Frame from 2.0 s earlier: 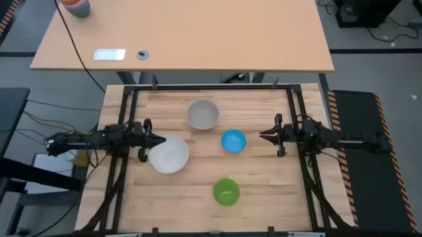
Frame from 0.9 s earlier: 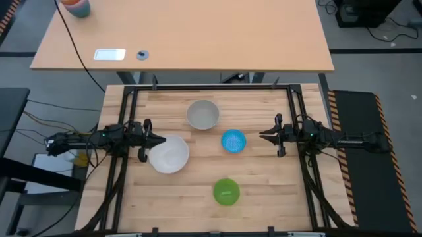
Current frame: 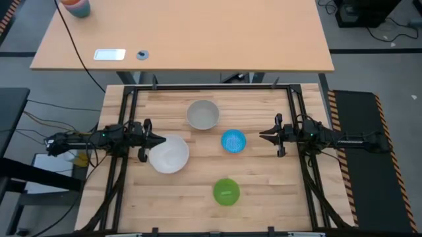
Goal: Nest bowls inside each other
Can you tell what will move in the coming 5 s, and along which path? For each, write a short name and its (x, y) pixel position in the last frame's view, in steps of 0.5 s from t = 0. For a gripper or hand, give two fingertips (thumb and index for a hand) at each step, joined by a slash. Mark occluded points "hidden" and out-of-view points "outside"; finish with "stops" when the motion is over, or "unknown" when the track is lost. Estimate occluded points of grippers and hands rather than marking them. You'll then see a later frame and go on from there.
robot's left gripper: (166, 140)/(166, 141) (166, 140)/(166, 141) (161, 134)/(161, 135) (159, 128)/(159, 129) (162, 118)/(162, 119) (151, 104)/(151, 104) (167, 113)/(167, 113) (173, 126)/(173, 126) (172, 119)/(173, 120) (162, 127)/(168, 132) (164, 135)/(169, 141)
robot's right gripper: (259, 136)/(259, 133) (259, 136)/(259, 133) (259, 136)/(259, 133) (267, 113)/(267, 112) (267, 98)/(267, 98) (262, 93)/(262, 94) (238, 92)/(238, 91) (232, 95)/(235, 93) (233, 93)/(236, 90) (233, 104)/(237, 102) (235, 108)/(239, 105)

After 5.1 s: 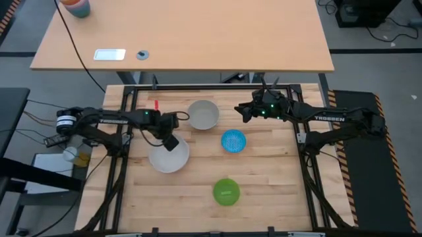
white bowl: (169, 153) (190, 138) (189, 135) (190, 135) (190, 135) (190, 135) (190, 135) (189, 135) (189, 136) (187, 137) (185, 138)
gray bowl: (203, 115) (206, 109) (206, 107) (206, 107) (206, 107) (208, 107) (211, 110) (214, 113) (216, 116) stops
robot's left gripper: (167, 135)/(171, 139) (181, 128)/(182, 129) (177, 124)/(180, 126) (171, 122)/(176, 125) (169, 119)/(174, 121) (167, 122)/(172, 125) (166, 123)/(171, 125) (167, 121)/(172, 124) (170, 124)/(175, 128) (172, 130)/(177, 133) (172, 124)/(177, 127)
robot's right gripper: (235, 108)/(239, 105) (234, 110)/(238, 107) (237, 104)/(242, 103) (228, 112)/(233, 111) (223, 107)/(231, 105) (217, 110)/(224, 109) (220, 113)/(223, 112) (227, 122)/(231, 120) (227, 120)/(230, 119) (227, 118)/(227, 118) (225, 114)/(225, 114)

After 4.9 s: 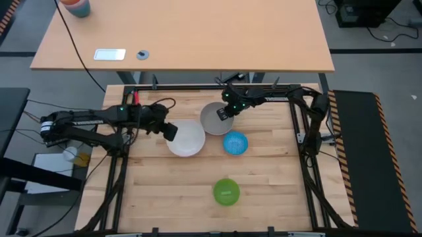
gray bowl: (217, 118) (210, 109) (193, 124) (187, 132) (186, 136) stops
robot's left gripper: (171, 127)/(176, 130) (172, 104)/(177, 108) (173, 106)/(177, 111) (172, 104)/(177, 108) (174, 106)/(179, 110) (176, 109)/(181, 114) (176, 117)/(181, 122) (164, 127)/(169, 133) (165, 131)/(169, 137) (172, 115)/(176, 120) (175, 107)/(179, 113)
robot's right gripper: (225, 116)/(225, 115) (214, 104)/(215, 104) (195, 121)/(195, 121) (194, 125)/(194, 125) (194, 130)/(196, 128) (198, 123)/(202, 120) (219, 120)/(223, 116) (235, 124)/(238, 120) (247, 127)/(251, 124) (247, 138)/(252, 136) (240, 138)/(245, 136)

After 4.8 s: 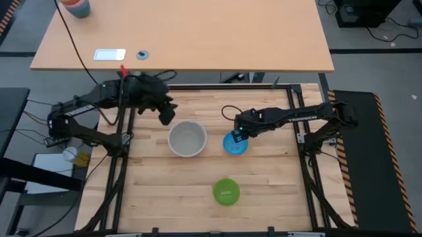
blue bowl: (235, 143) (235, 143) (235, 143) (235, 143) (235, 144) (235, 144) (233, 145) (229, 149) (225, 151) (215, 146) (207, 143)
robot's left gripper: (173, 100)/(177, 106) (177, 120)/(182, 125) (187, 121)/(192, 126) (180, 136)/(186, 141) (178, 140)/(184, 144) (182, 143)/(187, 147) (181, 143)/(186, 148) (170, 129)/(175, 135) (163, 121)/(167, 127) (161, 132)/(165, 138) (160, 132)/(165, 137)
robot's right gripper: (242, 135)/(247, 133) (241, 142)/(248, 138) (243, 146)/(253, 141) (238, 139)/(247, 135) (235, 141)/(243, 137) (237, 143)/(244, 140) (237, 144)/(241, 142) (235, 147)/(237, 146) (231, 151)/(233, 150) (220, 148)/(221, 148) (209, 124)/(210, 124)

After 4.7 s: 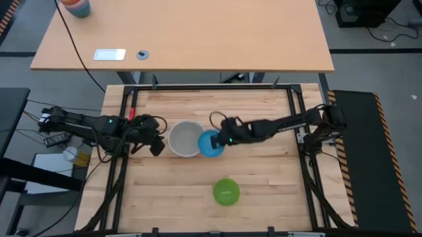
white bowl: (187, 139) (189, 139) (192, 140) (193, 141) (195, 142) stops
gray bowl: (187, 138) (189, 139) (192, 139) (193, 141) (195, 141) stops
blue bowl: (211, 144) (204, 143) (197, 143) (193, 143) (194, 141) (195, 142) (196, 144) (196, 141) stops
robot's left gripper: (160, 132)/(164, 137) (160, 134)/(165, 139) (160, 137)/(165, 141) (162, 138)/(167, 142) (162, 138)/(167, 142) (163, 136)/(167, 141) (166, 135)/(170, 141) (165, 125)/(169, 130) (166, 122)/(171, 127) (171, 135)/(176, 139) (172, 137)/(177, 142)
robot's right gripper: (216, 139)/(218, 139) (202, 125)/(204, 124) (197, 136)/(198, 135) (195, 138)/(196, 137) (198, 134)/(200, 133) (198, 137)/(201, 135) (200, 138)/(202, 135) (196, 132)/(199, 125) (203, 132)/(207, 126) (226, 166)/(230, 159) (224, 178)/(228, 171)

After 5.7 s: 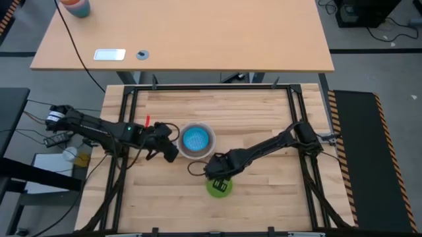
white bowl: (196, 141) (196, 141) (196, 141) (199, 142) (203, 143) (210, 141) (218, 140) stops
gray bowl: (196, 140) (196, 140) (196, 140) (199, 141) (203, 142) (210, 140) (218, 139) stops
green bowl: (220, 185) (208, 157) (198, 137) (203, 139) (207, 141) (214, 140) (221, 139) stops
rainbow bowl set: hidden hidden hidden hidden hidden hidden (134, 0) (149, 12) (163, 25) (166, 27) (166, 27)
human hand on the left: outside outside outside outside outside outside outside outside (159, 9)/(152, 14) (168, 1)/(167, 6) (151, 7)/(144, 12)
robot's left gripper: (172, 142)/(176, 146) (170, 143)/(175, 148) (170, 145)/(174, 149) (170, 144)/(174, 148) (174, 143)/(179, 147) (178, 145)/(184, 148) (196, 145)/(200, 148) (195, 129)/(198, 132) (194, 109)/(195, 114) (161, 100)/(162, 104) (156, 117)/(156, 118)
robot's right gripper: (224, 174)/(224, 174) (215, 147)/(215, 147) (205, 128)/(205, 128) (210, 137)/(210, 137) (211, 139)/(214, 136) (221, 133)/(226, 127) (241, 138)/(246, 133) (239, 131)/(242, 125) (220, 126)/(222, 119) (234, 125)/(234, 121) (254, 129)/(254, 129)

